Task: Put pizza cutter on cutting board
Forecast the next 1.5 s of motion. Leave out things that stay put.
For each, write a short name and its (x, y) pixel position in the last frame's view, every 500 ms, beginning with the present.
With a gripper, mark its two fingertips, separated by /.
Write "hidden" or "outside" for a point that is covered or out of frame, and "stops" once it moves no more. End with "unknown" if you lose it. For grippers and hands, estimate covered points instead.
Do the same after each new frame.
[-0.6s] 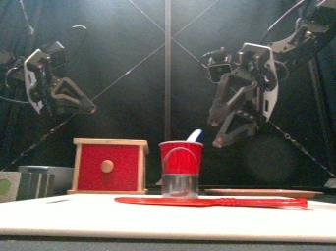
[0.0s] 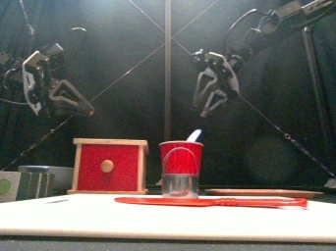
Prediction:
blue pizza cutter with red wheel: (185, 155) (185, 155) (184, 146) (197, 90)
left gripper: (93, 111)/(91, 114) (90, 116)/(87, 119) stops
right gripper: (195, 106)/(203, 115) (190, 134)/(201, 136) (186, 132)/(191, 132) (212, 70)/(216, 73)

